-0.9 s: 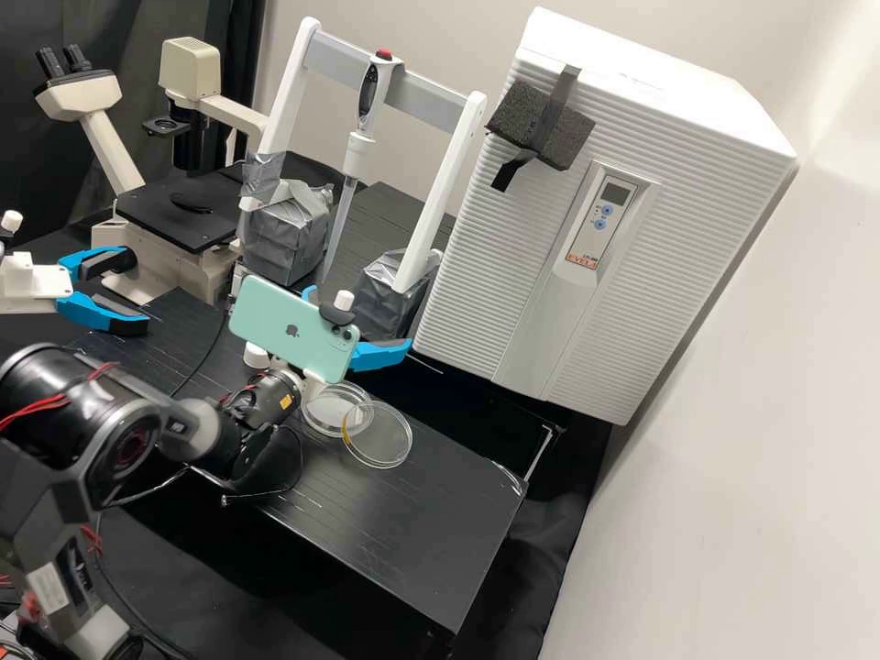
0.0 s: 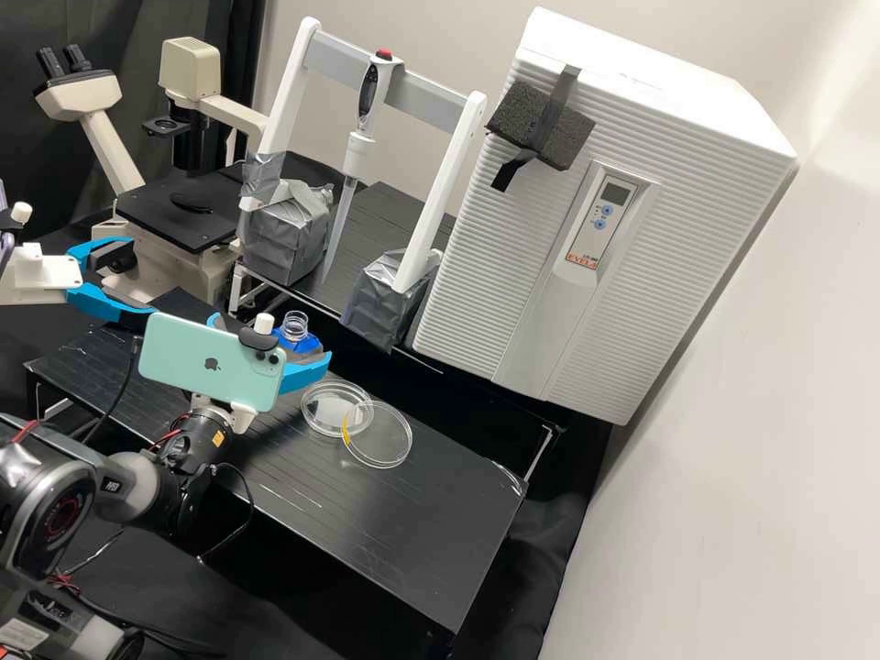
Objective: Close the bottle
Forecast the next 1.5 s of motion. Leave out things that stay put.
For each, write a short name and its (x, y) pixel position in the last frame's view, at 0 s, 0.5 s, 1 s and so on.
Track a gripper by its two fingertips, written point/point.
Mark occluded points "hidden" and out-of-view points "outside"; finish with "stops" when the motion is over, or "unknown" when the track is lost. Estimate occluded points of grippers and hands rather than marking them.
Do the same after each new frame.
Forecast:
robot's right gripper: (332, 361)/(209, 317) (314, 366)/(191, 332) (280, 348)/(247, 338) (281, 346)/(248, 336)

